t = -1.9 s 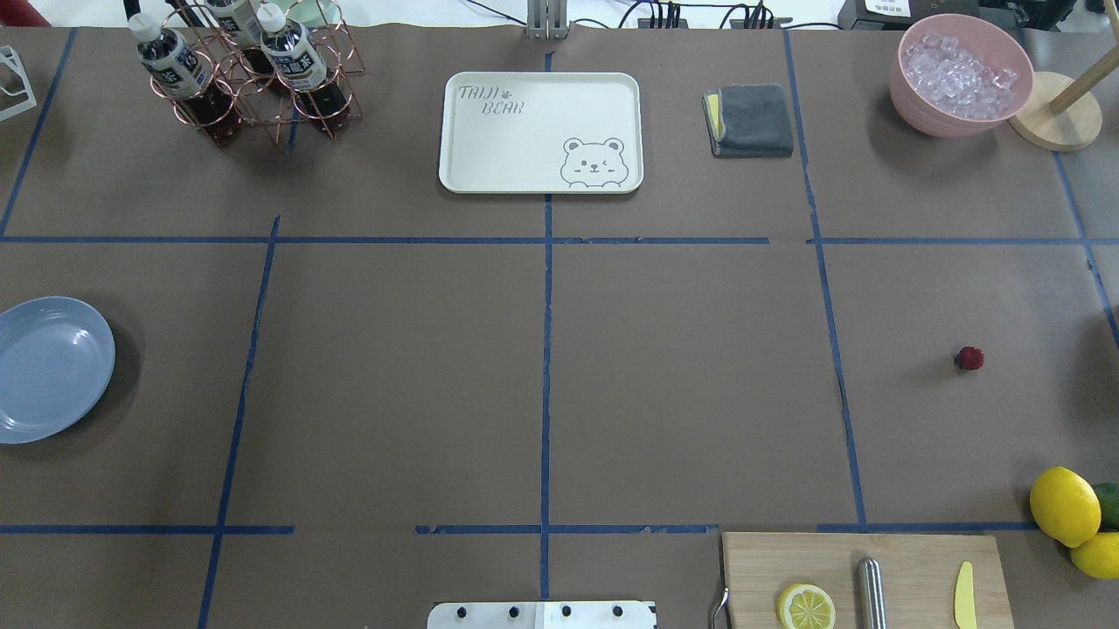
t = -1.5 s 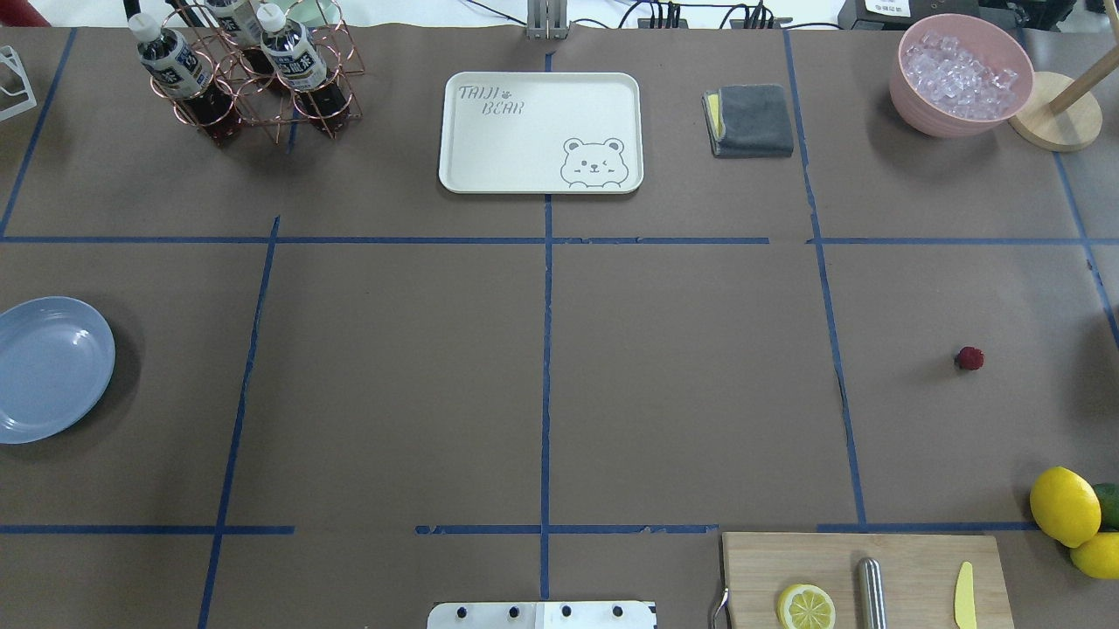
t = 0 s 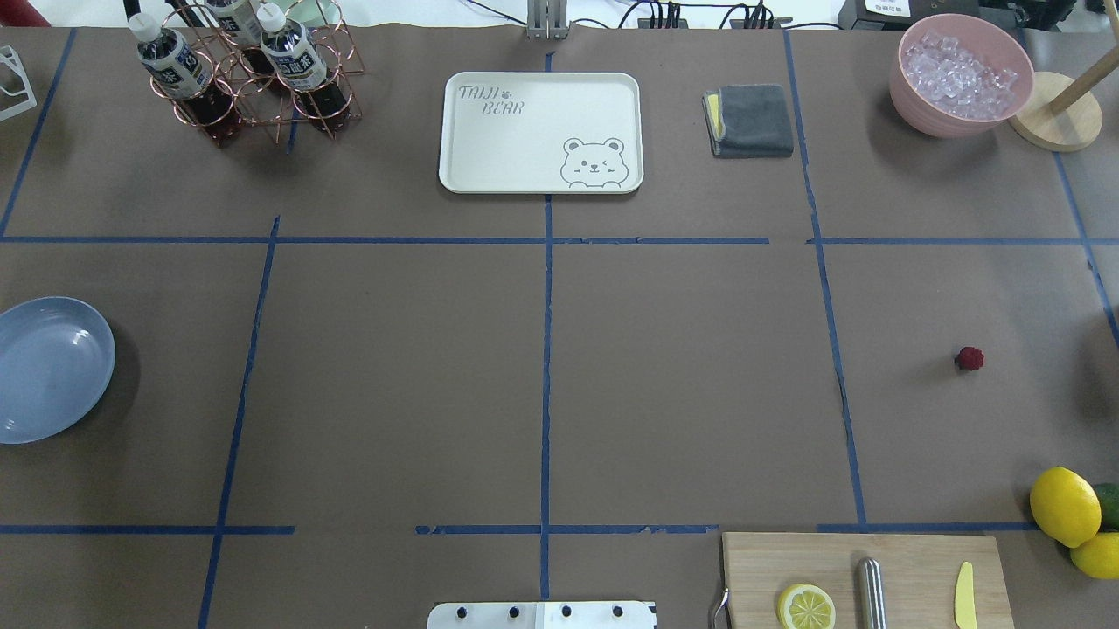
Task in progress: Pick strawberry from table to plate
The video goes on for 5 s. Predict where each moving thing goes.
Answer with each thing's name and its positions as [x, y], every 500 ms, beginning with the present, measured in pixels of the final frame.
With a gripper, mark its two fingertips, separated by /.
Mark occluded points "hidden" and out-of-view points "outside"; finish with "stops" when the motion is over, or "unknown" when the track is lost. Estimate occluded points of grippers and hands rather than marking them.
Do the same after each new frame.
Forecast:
blue plate: [37, 369] [37, 369] [37, 369] [37, 369] [47, 365] [76, 333] [91, 243] [363, 192] [484, 291] [532, 338] [536, 352]
robot's left gripper: outside outside outside outside outside outside [52, 212]/[55, 211] [306, 236]/[309, 234] [452, 348]/[454, 345] [474, 399]/[477, 396] [458, 397]/[492, 370]
robot's right gripper: outside outside outside outside outside outside outside outside [1055, 186]/outside [1004, 207]/[1076, 217] [987, 221]/[1060, 228]

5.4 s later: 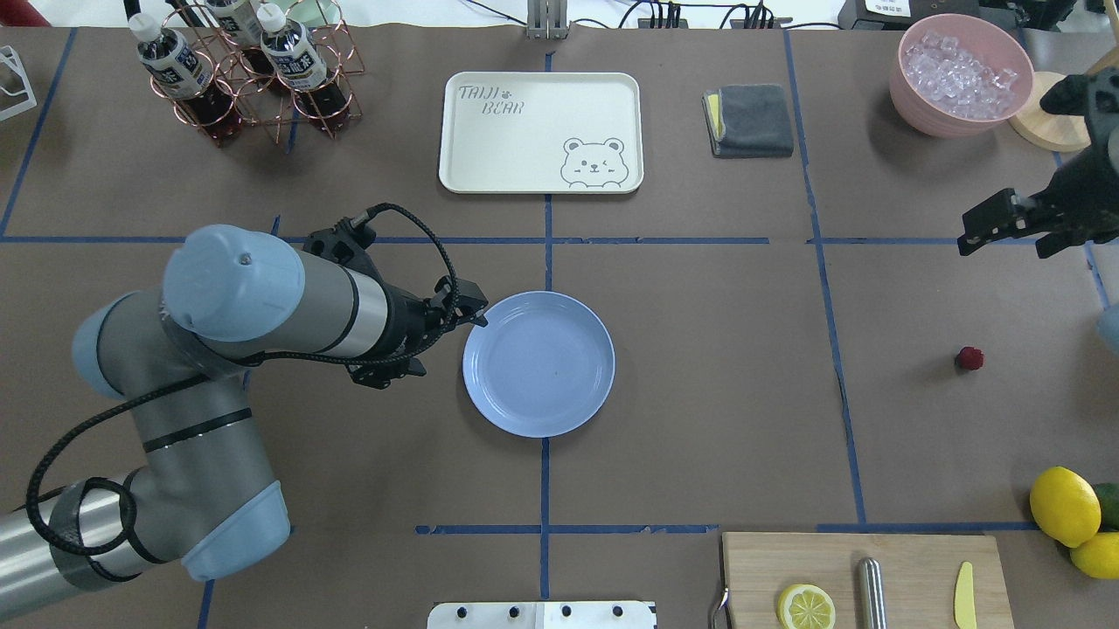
red strawberry: [969, 358] [969, 358] [969, 358] [968, 358] [967, 357] [959, 349] [905, 311] [749, 295] [620, 319] [552, 353] [539, 364]
robot's left gripper: [421, 363]/[477, 319] [407, 343]/[464, 297] [407, 342]/[464, 296] [408, 342]/[465, 296] [407, 342]/[464, 296] [406, 341]/[463, 294] [366, 305]/[428, 265] [290, 251]/[361, 227] [192, 218]/[269, 212] [106, 203]/[187, 207] [97, 203]/[179, 208]
robot's right gripper: [958, 261]/[1029, 263] [953, 322]/[1016, 319] [943, 347]/[1004, 342] [940, 362]/[999, 357] [948, 364]/[981, 361] [943, 348]/[963, 346] [849, 293]/[872, 292] [688, 295]/[712, 297] [569, 335]/[592, 336] [525, 363]/[547, 363] [528, 369]/[549, 369]

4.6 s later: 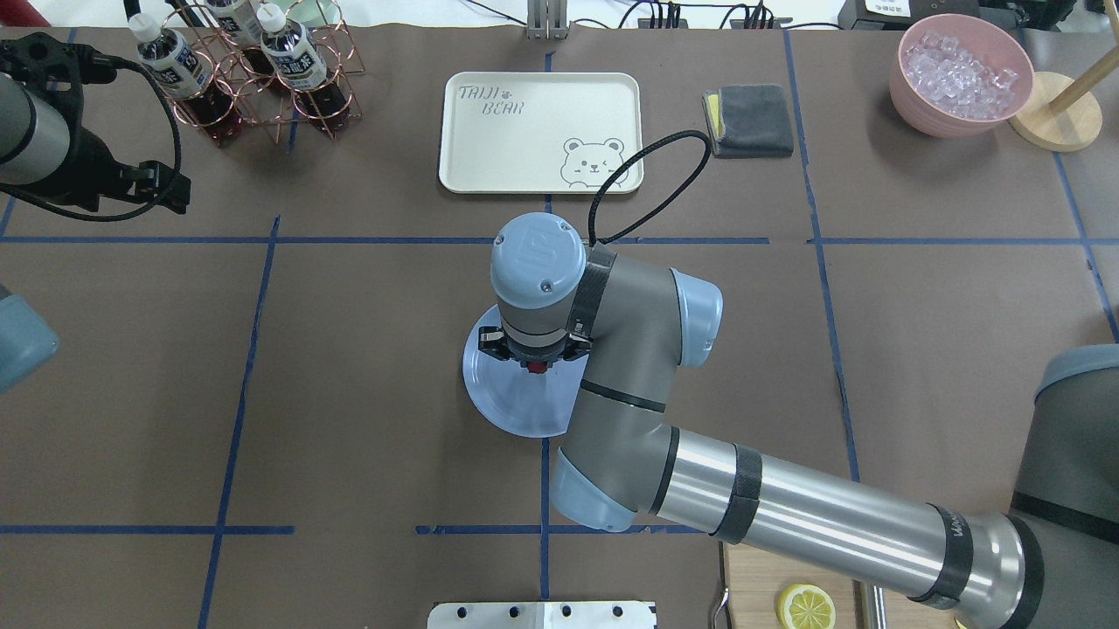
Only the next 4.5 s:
robot's left gripper: [99, 203]/[181, 206] [97, 204]/[178, 208] [96, 206]/[177, 210] [4, 195]/[88, 206] outside outside outside outside outside outside
robot's right gripper: [525, 364]/[547, 364] [528, 369]/[549, 369] [504, 357]/[562, 358] [578, 294]/[654, 291] [797, 241]/[877, 226] [1084, 242]/outside outside outside outside outside

